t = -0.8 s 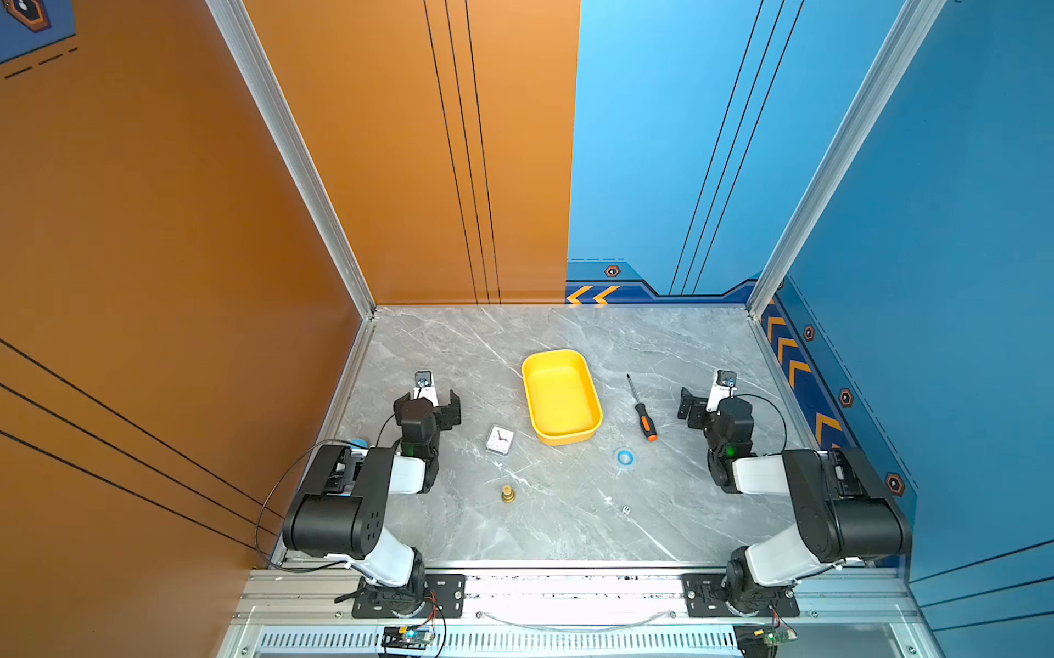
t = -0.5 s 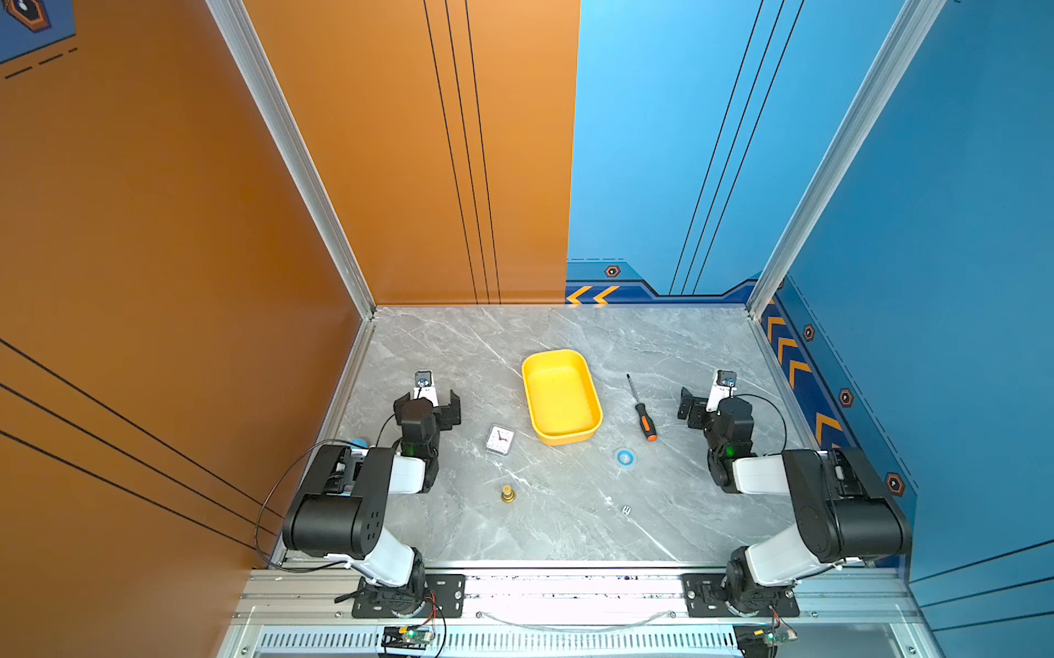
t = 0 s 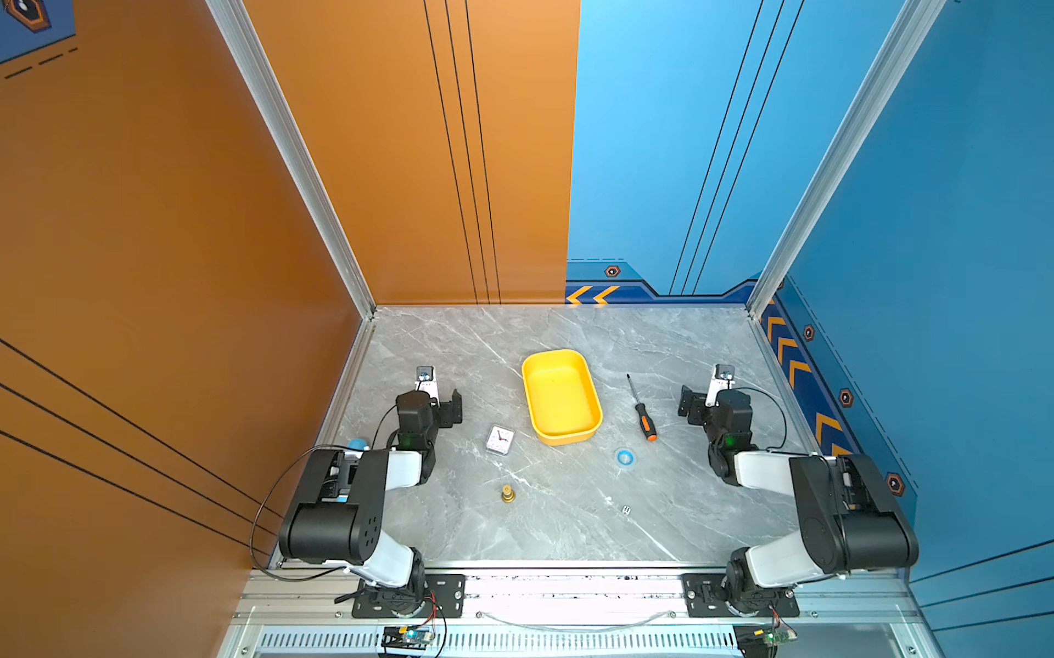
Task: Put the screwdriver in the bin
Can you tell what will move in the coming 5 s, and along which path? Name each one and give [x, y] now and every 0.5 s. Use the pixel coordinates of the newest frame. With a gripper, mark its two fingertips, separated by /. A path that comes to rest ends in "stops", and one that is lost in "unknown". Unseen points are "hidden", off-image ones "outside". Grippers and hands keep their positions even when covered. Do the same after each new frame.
black and orange screwdriver: [642, 410] [642, 410] [642, 410] [642, 410] [642, 410] [643, 406] [614, 377] [584, 361] [576, 385] [573, 397] [575, 401]
left gripper: [456, 390]/[415, 390] [484, 383]/[454, 380] [494, 388]/[469, 390] [497, 396]/[476, 394] stops
right gripper: [683, 385]/[723, 387] [641, 395]/[671, 391] [632, 421]/[659, 415] [635, 422]/[657, 417] [638, 422]/[654, 418] [639, 418]/[652, 415] [609, 392]/[622, 390] [578, 379]/[591, 376] [569, 401]/[582, 399] [569, 411]/[582, 407] [570, 414]/[585, 410]

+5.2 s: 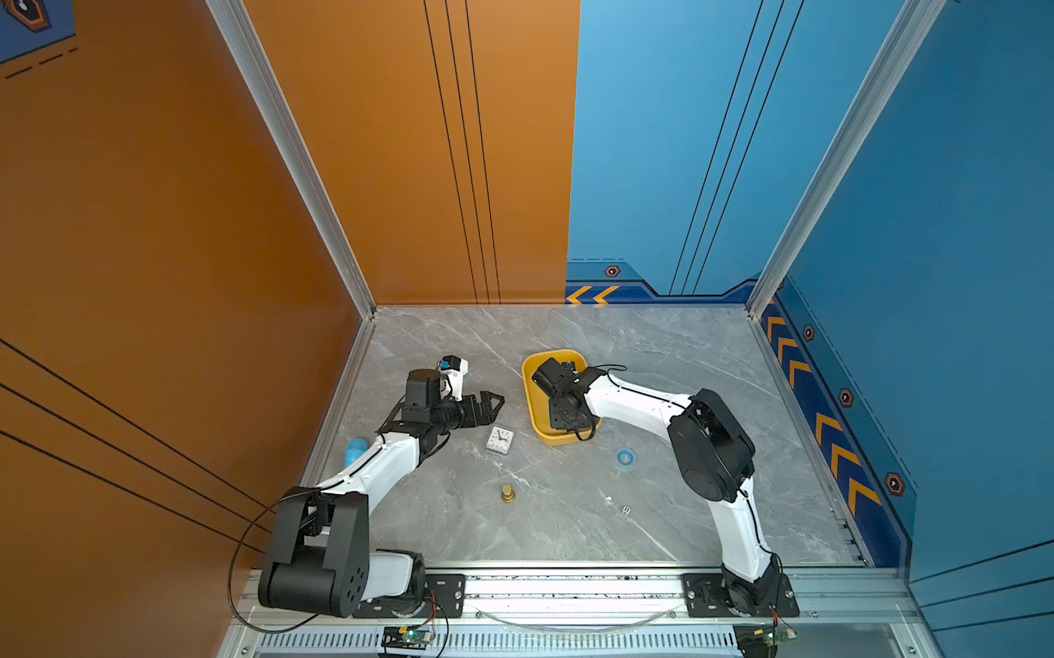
left gripper: [504, 398]/[483, 392] [500, 394]/[477, 389] [489, 387]/[461, 387] [467, 392]/[427, 392] [464, 395]/[423, 397] stops
right gripper: [570, 415]/[586, 410] [588, 404]/[605, 399] [652, 393]/[667, 388] [695, 397]/[715, 397] [694, 393]/[718, 393] [690, 390]/[717, 392] [692, 390]/[718, 392] [685, 389]/[724, 392] stops

